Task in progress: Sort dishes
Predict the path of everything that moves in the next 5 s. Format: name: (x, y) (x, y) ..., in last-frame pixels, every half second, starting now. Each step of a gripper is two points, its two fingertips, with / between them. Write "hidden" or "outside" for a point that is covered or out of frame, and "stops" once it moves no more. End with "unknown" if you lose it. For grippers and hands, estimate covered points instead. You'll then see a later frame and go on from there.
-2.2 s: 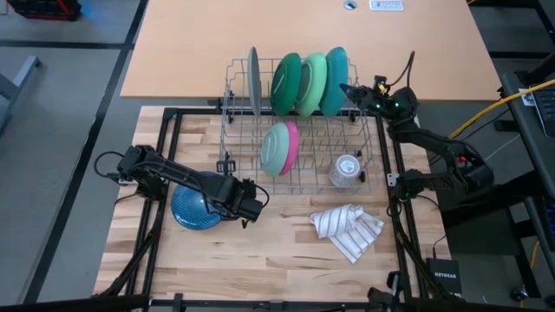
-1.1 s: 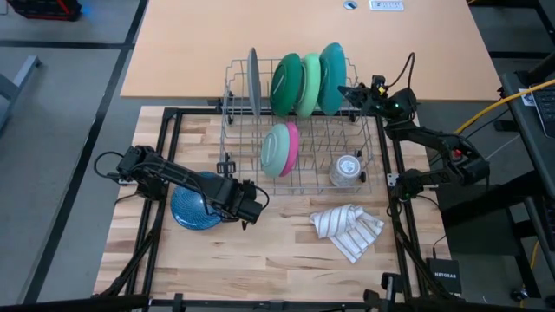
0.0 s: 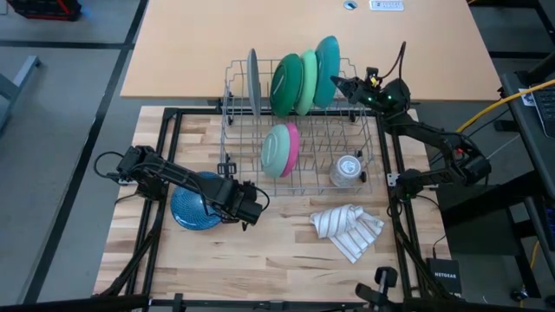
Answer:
teal plate: (326, 72) (324, 74) (322, 82) (324, 81) (326, 82) (331, 83) stops
robot's left gripper: (232, 186)/(233, 186) (233, 186)/(233, 186) (232, 186)/(232, 187) (232, 186)/(233, 188) (232, 187)/(232, 189) (232, 189)/(232, 191) (230, 191)/(231, 193) (226, 190)/(227, 192) (222, 196)/(222, 198) (210, 224)/(211, 226) (200, 238)/(201, 241)
robot's right gripper: (332, 76)/(332, 76) (330, 77)/(330, 77) (329, 81)/(329, 81) (331, 78)/(332, 79) (330, 83)/(332, 86) (339, 86)/(341, 89) (349, 82)/(350, 86) (353, 84)/(354, 87) (353, 95)/(352, 98) (344, 128)/(341, 130) (333, 167)/(330, 167)

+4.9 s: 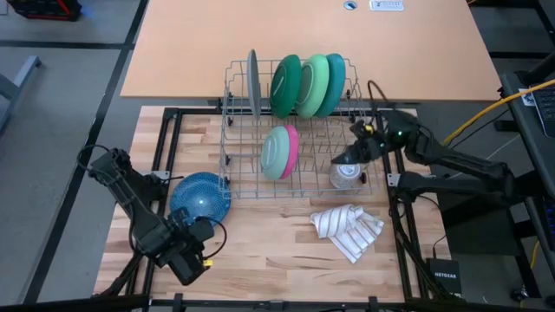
blue patterned plate with white back: (199, 200) (199, 200) (199, 200) (199, 200) (199, 200) (196, 197) (195, 204) (201, 214) (204, 219) stops
robot's left gripper: (201, 238)/(202, 240) (197, 236)/(198, 239) (194, 237)/(196, 248) (190, 227)/(191, 238) (188, 221)/(190, 230) (190, 222)/(190, 224) (196, 234)/(196, 234) (201, 242)/(201, 242) (203, 245)/(203, 245) (207, 250)/(207, 250) (206, 250)/(206, 250)
robot's right gripper: (334, 161)/(332, 162) (331, 184)/(329, 183) (321, 205)/(320, 203) (307, 213)/(309, 210) (304, 213)/(305, 210) (304, 211)/(305, 208) (304, 211)/(305, 208) (294, 225)/(292, 220) (281, 238)/(279, 232) (261, 246)/(258, 237) (244, 243)/(242, 234)

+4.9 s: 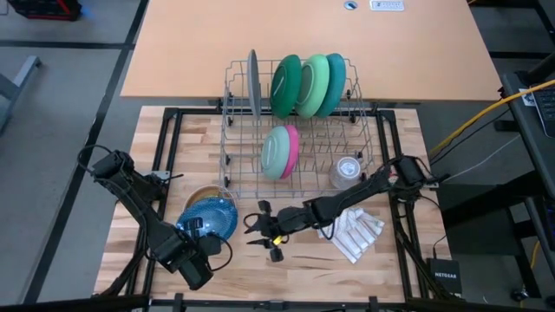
blue patterned plate with white back: (206, 221) (206, 221) (206, 221) (206, 221) (205, 221) (205, 221) (205, 220) (199, 223) (198, 220) (198, 217) (202, 205)
robot's left gripper: (207, 250)/(207, 250) (206, 250)/(206, 250) (207, 250)/(207, 250) (206, 250)/(206, 250) (207, 250)/(207, 250) (207, 250)/(207, 250) (206, 249)/(206, 249) (202, 249)/(202, 249) (190, 244)/(190, 244) (175, 241)/(175, 241) (177, 240)/(177, 240)
robot's right gripper: (248, 244)/(246, 234) (234, 245)/(232, 235) (233, 238)/(232, 229) (232, 234)/(230, 225) (230, 237)/(228, 228) (219, 240)/(218, 231) (220, 238)/(219, 235) (214, 239)/(214, 238) (206, 233)/(206, 231) (205, 228)/(205, 227) (213, 222)/(214, 220)

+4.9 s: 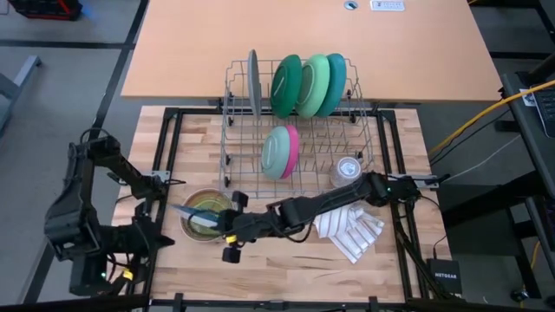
blue patterned plate with white back: (200, 217) (206, 173) (236, 137) (257, 134) (270, 135) (266, 145) (262, 152) (260, 152) stops
robot's left gripper: (175, 242)/(175, 242) (182, 237)/(182, 237) (204, 235)/(204, 235) (226, 227)/(226, 227) stops
robot's right gripper: (211, 225)/(211, 223) (217, 181)/(217, 179) (243, 136)/(244, 136) (258, 119)/(258, 119) (269, 120)/(270, 120) (265, 131)/(266, 131) (260, 141)/(262, 141) (257, 141)/(261, 141) (259, 135)/(263, 136) (259, 131)/(263, 132) (264, 119)/(268, 121)

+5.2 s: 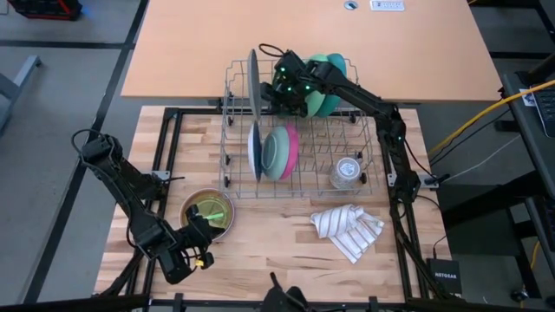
robot's left gripper: (225, 231)/(225, 231) (224, 231)/(224, 231) (220, 240)/(220, 240) (217, 241)/(218, 246) (214, 232)/(215, 241) (198, 224)/(197, 233) (193, 223)/(191, 232) (194, 223)/(193, 231) (192, 220)/(191, 228) (197, 230)/(198, 239) (203, 231)/(203, 239)
robot's right gripper: (267, 113)/(271, 115) (269, 100)/(272, 102) (277, 117)/(279, 118) (309, 187)/(311, 183) (317, 206)/(320, 202) (306, 223)/(308, 220) (293, 233)/(295, 229) stops

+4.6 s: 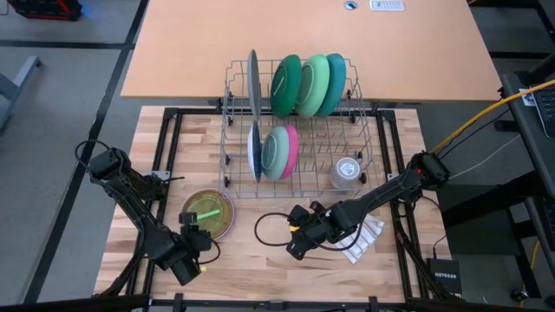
translucent green plate: (206, 214) (206, 213) (206, 211) (206, 211) (206, 211) (206, 211) (207, 210) (208, 214) (213, 223) (224, 232) (230, 239)
robot's left gripper: (200, 234)/(200, 242) (204, 232)/(205, 241) (204, 228)/(205, 236) (204, 228)/(205, 235) (204, 231)/(204, 232) (204, 230)/(205, 234) (208, 224)/(210, 229) (212, 230)/(212, 230) (215, 239)/(215, 239) (226, 252)/(226, 252) (229, 256)/(229, 256)
robot's right gripper: (292, 233)/(294, 229) (292, 233)/(294, 229) (292, 233)/(294, 229) (292, 233)/(294, 229) (292, 233)/(294, 229) (292, 233)/(294, 229) (292, 233)/(294, 229) (281, 238)/(282, 234) (269, 243)/(270, 238) (263, 248)/(262, 243) (264, 250)/(263, 245)

